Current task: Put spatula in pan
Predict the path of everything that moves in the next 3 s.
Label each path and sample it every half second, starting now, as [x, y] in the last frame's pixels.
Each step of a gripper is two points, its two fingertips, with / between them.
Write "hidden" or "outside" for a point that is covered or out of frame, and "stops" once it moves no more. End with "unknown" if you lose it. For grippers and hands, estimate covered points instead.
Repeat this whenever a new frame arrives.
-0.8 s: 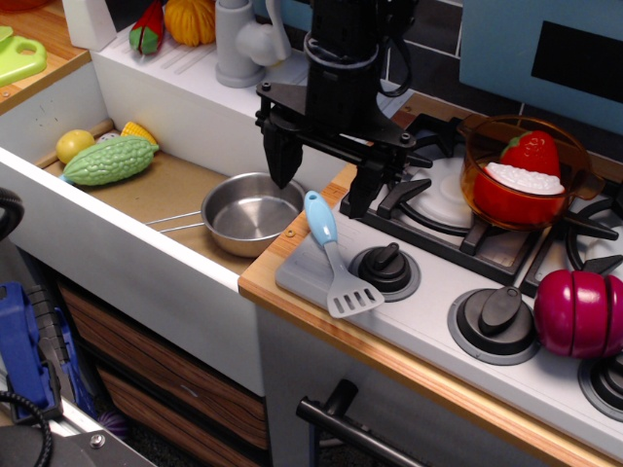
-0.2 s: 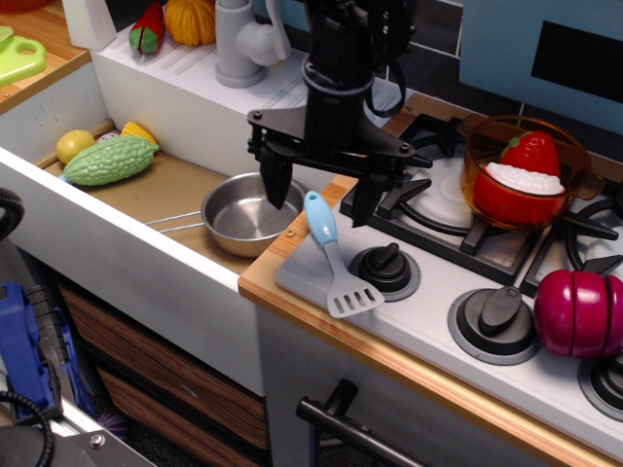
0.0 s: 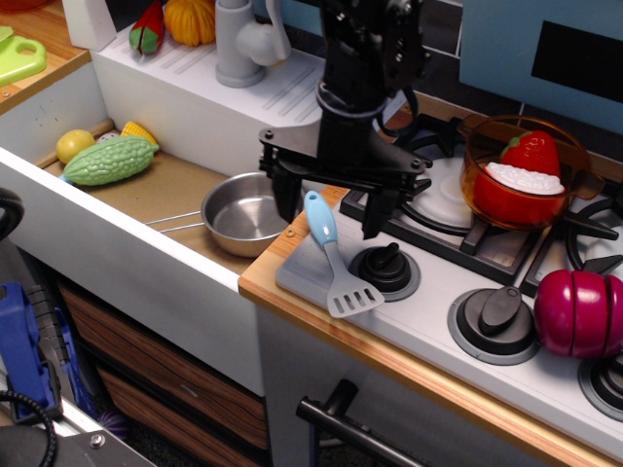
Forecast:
gray spatula with blue handle: [339, 263] [339, 263] [322, 247] [280, 209] [238, 171] [223, 161] [221, 186]
black robot gripper: [289, 222]/[369, 237] [292, 226]/[367, 239] [285, 216]/[351, 226] [265, 183]/[312, 192] [245, 150]/[274, 158] [240, 142]/[261, 149] [231, 150]/[264, 163]

